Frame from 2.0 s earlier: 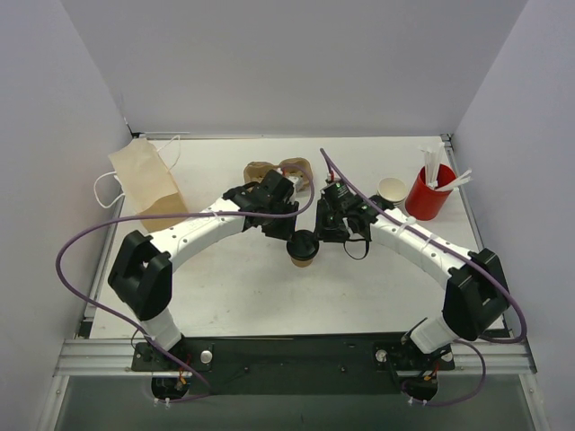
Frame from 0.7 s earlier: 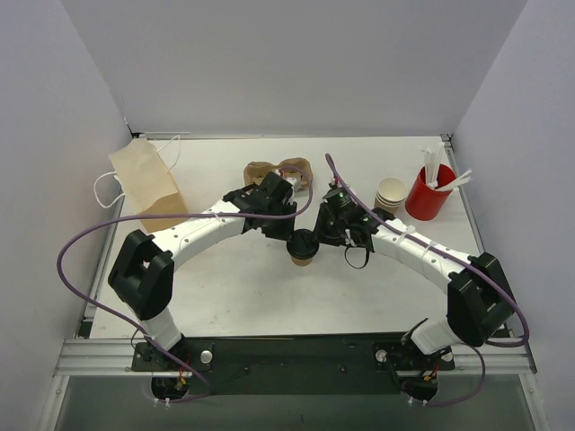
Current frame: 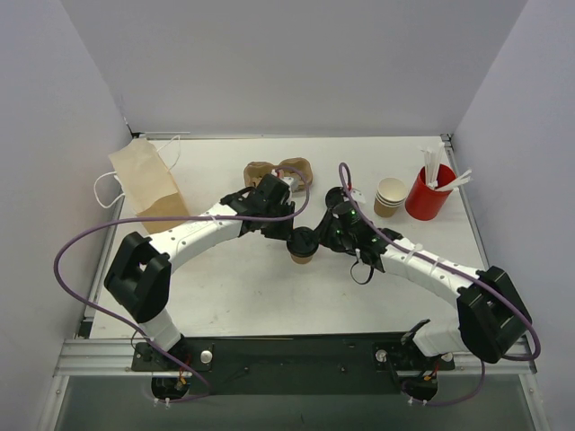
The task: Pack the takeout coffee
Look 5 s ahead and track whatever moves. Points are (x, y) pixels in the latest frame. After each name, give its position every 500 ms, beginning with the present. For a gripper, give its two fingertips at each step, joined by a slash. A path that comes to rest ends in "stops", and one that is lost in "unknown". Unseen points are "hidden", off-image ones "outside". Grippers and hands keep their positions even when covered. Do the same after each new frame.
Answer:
robot's left gripper: (287, 239)/(294, 240) (286, 239)/(295, 240) (281, 233)/(292, 235) (285, 233)/(296, 235) (286, 233)/(295, 235) (286, 233)/(295, 234) (286, 233)/(294, 234) (284, 232)/(293, 233) (283, 232)/(292, 233) (281, 232)/(292, 233) (261, 214)/(274, 214)

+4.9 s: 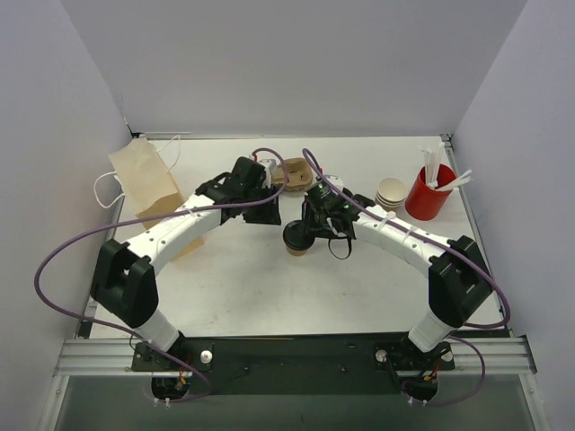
paper coffee cup with black lid: (297, 237) (297, 239) (297, 239) (297, 238) (297, 238) (310, 242) (379, 247) (404, 253) (408, 256) stops
robot's left gripper: (268, 222)/(281, 222) (250, 215)/(263, 214) (248, 216)/(261, 215) (248, 215)/(261, 214) (247, 216)/(260, 215) (247, 216)/(260, 215) (250, 216)/(263, 215) (253, 216)/(265, 216) (253, 216)/(265, 216) (253, 216)/(265, 216) (256, 197)/(269, 196)
robot's right gripper: (305, 233)/(313, 234) (291, 233)/(314, 233) (284, 238)/(312, 235) (282, 237)/(310, 233) (284, 236)/(307, 231) (296, 239)/(319, 236) (370, 235)/(394, 243) (400, 246)/(421, 258) (396, 246)/(423, 261) (397, 240)/(425, 256) (384, 220)/(414, 233)

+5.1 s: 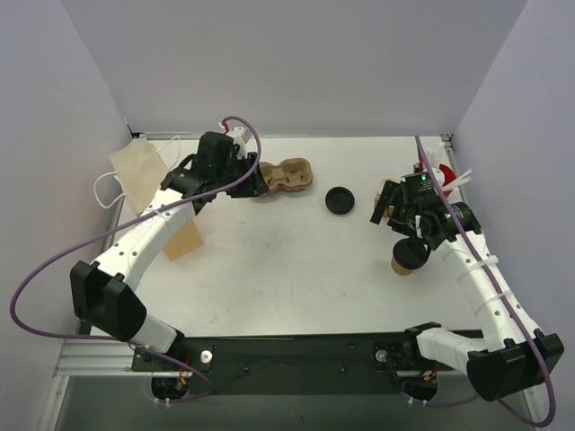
robot's left gripper: (256, 190)/(269, 189) (247, 176)/(258, 174) (242, 172)/(251, 170) (241, 176)/(250, 174) (242, 178)/(250, 177) (245, 178)/(250, 177) (247, 176)/(249, 175) (247, 174)/(248, 174) stops
robot's right gripper: (375, 217)/(405, 229) (355, 201)/(379, 210) (321, 166)/(334, 168) (305, 162)/(314, 163) (301, 169)/(311, 169) (303, 165)/(310, 165) (305, 169)/(308, 169) (306, 169)/(307, 169) (307, 170)/(307, 170) (308, 166)/(308, 166) (309, 161)/(309, 161)

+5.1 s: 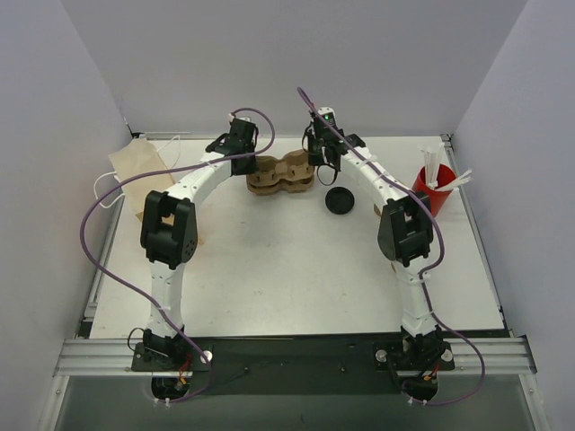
brown pulp cup carrier: (281, 169) (289, 193) (300, 245) (304, 260) (304, 260) (304, 260) (304, 260) (302, 256) (302, 247) (303, 239) (308, 233)
robot's left gripper: (249, 170)/(250, 170) (256, 172)/(257, 172) (267, 244)/(269, 244) (257, 215)/(276, 215) (230, 186)/(250, 184) (219, 182)/(239, 179) (200, 176)/(220, 172) (129, 169)/(150, 158) (102, 181)/(127, 168) (103, 189)/(122, 178) (122, 184)/(126, 183)
robot's right gripper: (309, 159)/(309, 159) (323, 171)/(323, 171) (336, 231)/(346, 233) (310, 237)/(325, 241) (297, 254)/(316, 259) (293, 256)/(311, 261) (292, 262)/(309, 265) (295, 263)/(306, 264) (293, 250)/(305, 252) (295, 242)/(307, 243) (299, 237)/(311, 238)

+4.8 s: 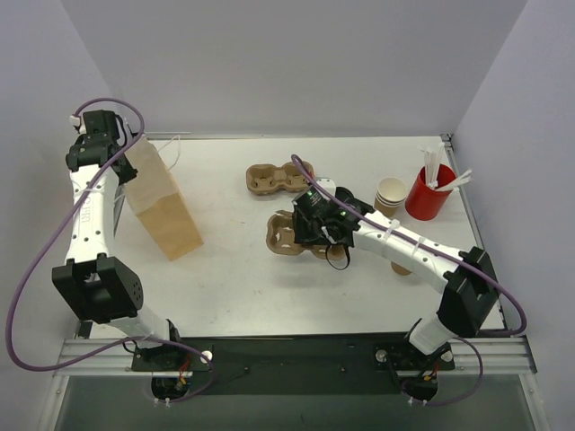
brown pulp cup carrier: (306, 236) (313, 225) (316, 206) (298, 210) (281, 214) (274, 220) (277, 233) (270, 243) (277, 247) (283, 251) (284, 254)
brown paper bag with white handles: (156, 198) (167, 197) (207, 195) (231, 210) (254, 225) (262, 224) (264, 222) (271, 236) (278, 243) (282, 249) (281, 252)
robot's left gripper: (115, 186)/(124, 181) (141, 170)/(141, 170) (213, 165)/(213, 165) (240, 187)/(240, 187) (254, 196)/(254, 196) (261, 194)/(261, 194) (260, 193)/(260, 193) (269, 205)/(269, 205) (274, 210)/(274, 210) stops
robot's right gripper: (298, 239)/(310, 239) (304, 227)/(316, 227) (317, 196)/(328, 193) (297, 200)/(306, 191) (272, 214)/(275, 204) (260, 223)/(262, 216) (268, 240)/(273, 232) (265, 245)/(271, 236) (273, 241)/(280, 233) (279, 249)/(286, 241) (282, 251)/(288, 244)

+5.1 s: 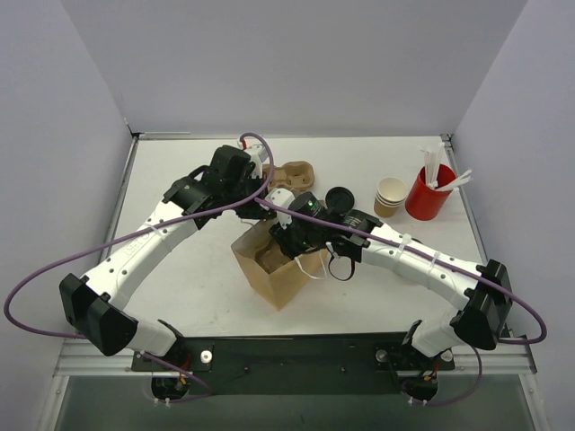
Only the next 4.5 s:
brown pulp cup carrier: (284, 254) (283, 249) (273, 241) stops
brown paper bag with white handles: (281, 252) (279, 244) (271, 231) (274, 242) (277, 243) (280, 240) (280, 239) (279, 237) stops
robot's left gripper: (276, 214)/(276, 214) (272, 207)/(272, 207) (271, 195)/(271, 195) (264, 204)/(264, 204) (257, 199)/(268, 203) (254, 198)/(266, 205) (248, 207)/(260, 216) (247, 213)/(258, 223) (243, 206)/(255, 216) (246, 205)/(257, 214)
robot's right gripper: (282, 251)/(288, 244) (281, 245)/(287, 238) (274, 237)/(280, 230) (278, 247)/(284, 241) (274, 246)/(281, 240) (276, 246)/(282, 240) (273, 243)/(280, 238) stops

